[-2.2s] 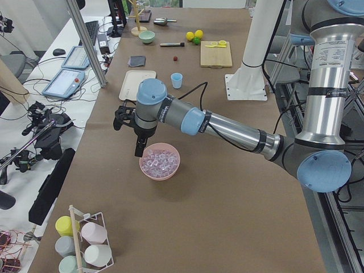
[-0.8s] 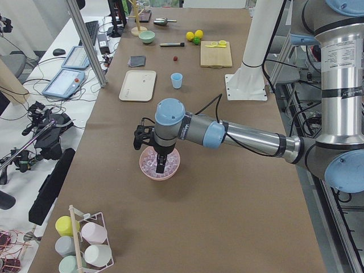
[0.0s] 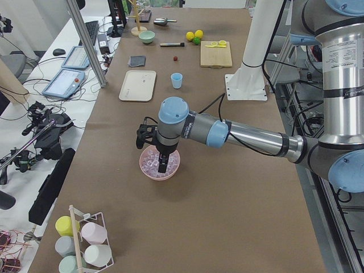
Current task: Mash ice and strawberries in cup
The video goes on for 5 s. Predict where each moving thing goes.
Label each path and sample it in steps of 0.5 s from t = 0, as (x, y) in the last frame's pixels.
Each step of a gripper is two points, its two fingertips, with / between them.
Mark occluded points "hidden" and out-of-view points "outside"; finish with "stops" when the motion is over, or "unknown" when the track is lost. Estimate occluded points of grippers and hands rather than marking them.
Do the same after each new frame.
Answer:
robot's left gripper: (161, 171)/(164, 151) (161, 169)/(165, 150) (162, 169)/(165, 150) (162, 168)/(166, 149) (165, 169)/(168, 150) (167, 165)/(165, 147) (164, 164)/(161, 148) (159, 165)/(158, 150) (153, 164)/(154, 149) (153, 166)/(154, 152) (153, 167)/(155, 153)

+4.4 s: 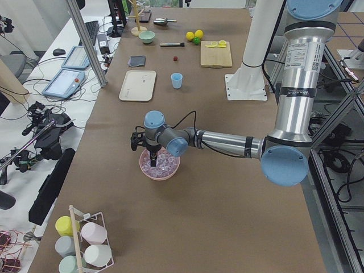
clear ice cube: (155, 165) (156, 165) (157, 165) (156, 158) (154, 146) (152, 133) (160, 100) (169, 87) (177, 75) hidden hidden
robot's left gripper: (153, 166)/(154, 151) (153, 166)/(154, 153) (154, 167)/(155, 155) (155, 165)/(155, 160) (154, 158)/(154, 152) (149, 133)/(150, 128) (159, 100)/(159, 95) (172, 78)/(172, 74) (176, 74)/(176, 71) (175, 76)/(175, 72) (174, 78)/(174, 69)

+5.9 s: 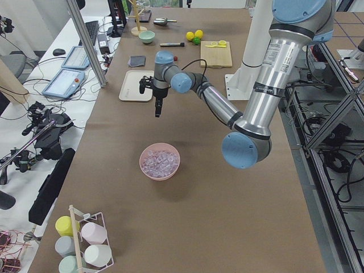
clear ice cube: (166, 164) (166, 164) hidden hidden hidden (166, 164) (166, 164) (165, 163) (165, 162) (162, 153) (157, 135)
robot's left gripper: (157, 120)/(158, 110) (160, 147)/(160, 136) (162, 159)/(162, 147) (161, 165)/(160, 152) (165, 169)/(162, 156) (168, 169)/(164, 156) (169, 170)/(165, 157) (168, 170)/(165, 158) (167, 167)/(165, 162) (166, 162)/(165, 157) (157, 130)/(156, 125)

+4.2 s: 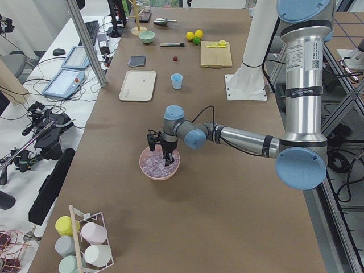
clear ice cube: (164, 162) (160, 144) (155, 127) (162, 101) (171, 74) hidden hidden hidden hidden hidden hidden
robot's left gripper: (167, 165)/(165, 160) (164, 152)/(162, 147) (158, 113)/(157, 108) (168, 87)/(168, 83) (173, 75)/(173, 72) (175, 77)/(175, 71) (172, 79)/(172, 70) (161, 104)/(163, 93) (163, 135)/(164, 123) (167, 156)/(166, 143) (167, 162)/(164, 150)

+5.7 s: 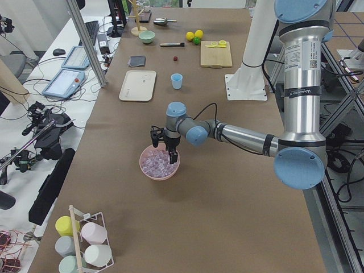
clear ice cube: (171, 162) (168, 158) (165, 154) (163, 143) (166, 113) (169, 84) hidden hidden hidden hidden hidden
robot's left gripper: (171, 164)/(168, 151) (171, 163)/(169, 154) (167, 161)/(167, 158) (161, 147)/(161, 143) (159, 103)/(159, 100) (170, 80)/(170, 77) (175, 77)/(175, 75) (177, 77)/(177, 74) (171, 79)/(172, 70) (164, 95)/(167, 84) (161, 104)/(164, 93)
robot's right gripper: (189, 5)/(188, 2) (189, 5)/(188, 2) (189, 5)/(188, 3) (189, 5)/(188, 2) (189, 4)/(188, 2) (188, 4)/(186, 2) (188, 4)/(187, 2) (187, 4)/(186, 2) (181, 6)/(180, 4) (172, 22)/(172, 19) (176, 47)/(176, 43)

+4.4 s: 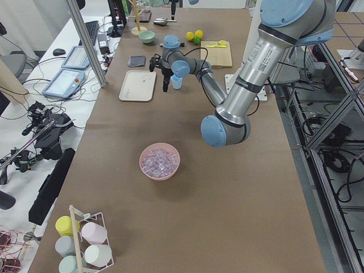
robot's left gripper: (166, 90)/(168, 79) (162, 103)/(165, 92) (160, 106)/(163, 95) (159, 106)/(162, 94) (159, 105)/(162, 94) (158, 105)/(161, 94) (156, 118)/(160, 107) (156, 133)/(161, 121) (155, 136)/(160, 123) stops
robot's right gripper: (173, 16)/(173, 13) (175, 42)/(174, 38) (178, 56)/(177, 51) (177, 57)/(176, 53) (176, 58)/(175, 54) (174, 57)/(174, 55) (171, 57)/(171, 55) (175, 65)/(175, 63) (175, 71)/(175, 69) stops

